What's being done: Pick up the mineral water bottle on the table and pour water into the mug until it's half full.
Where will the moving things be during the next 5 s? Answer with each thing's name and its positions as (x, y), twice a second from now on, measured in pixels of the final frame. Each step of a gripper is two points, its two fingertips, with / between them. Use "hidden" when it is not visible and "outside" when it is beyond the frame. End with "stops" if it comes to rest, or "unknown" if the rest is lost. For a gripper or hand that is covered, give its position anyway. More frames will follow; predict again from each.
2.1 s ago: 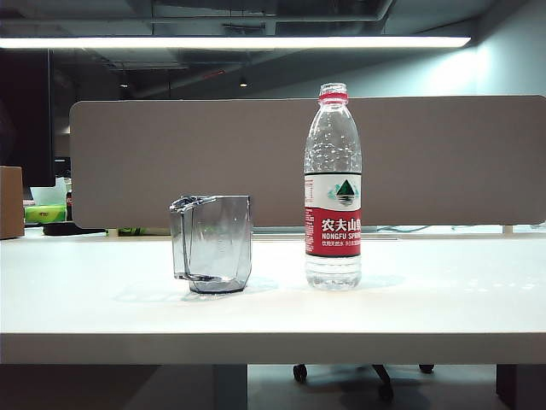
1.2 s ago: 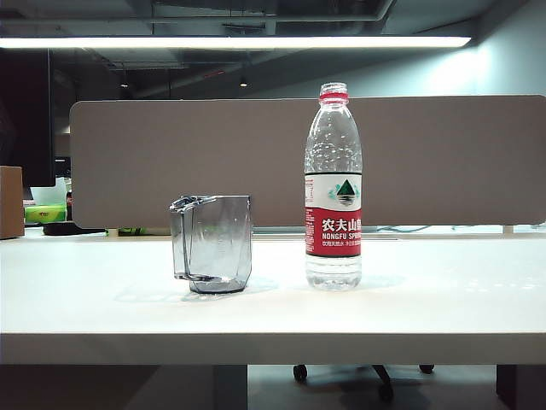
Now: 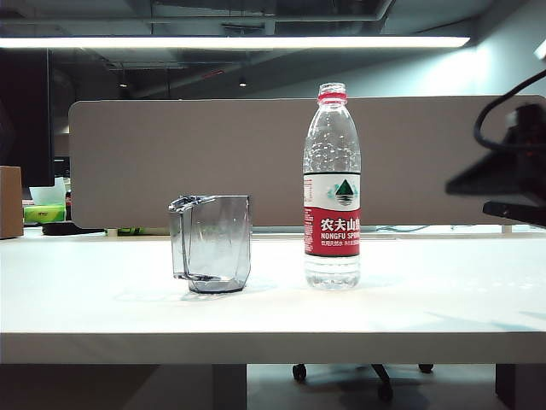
clear water bottle with red label: (334, 190) (334, 190) (334, 190) (334, 190) (333, 189) (330, 189) (339, 183) (344, 167) (336, 155) (353, 159) (344, 157)
robot's right gripper: (452, 183)/(492, 203) (453, 174)/(510, 180) (371, 220)/(428, 218) (312, 204)/(363, 202) (293, 212)/(342, 215) (301, 213)/(327, 214) (336, 211)/(354, 202) (360, 189)/(369, 171) (353, 184)/(356, 163) (373, 181)/(370, 159) (366, 176)/(362, 154)

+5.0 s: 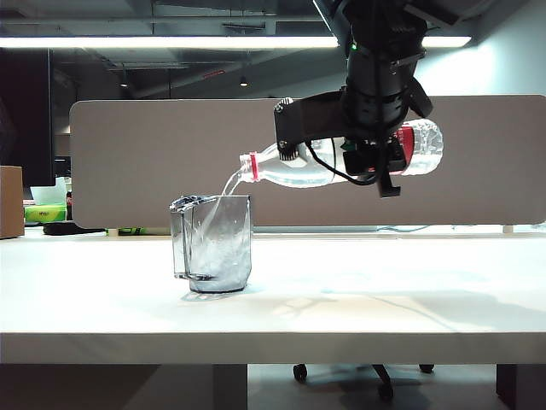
clear water bottle with red label: (344, 157) (348, 154) (341, 151) (335, 151) (345, 166) (334, 190) stops
robot's right gripper: (366, 176)/(362, 154) (370, 171)/(365, 149) (368, 171)/(365, 148) (315, 181)/(335, 171) (318, 210)/(340, 210) (301, 233)/(356, 235) (414, 184)/(425, 185) (491, 178)/(492, 178) outside outside outside

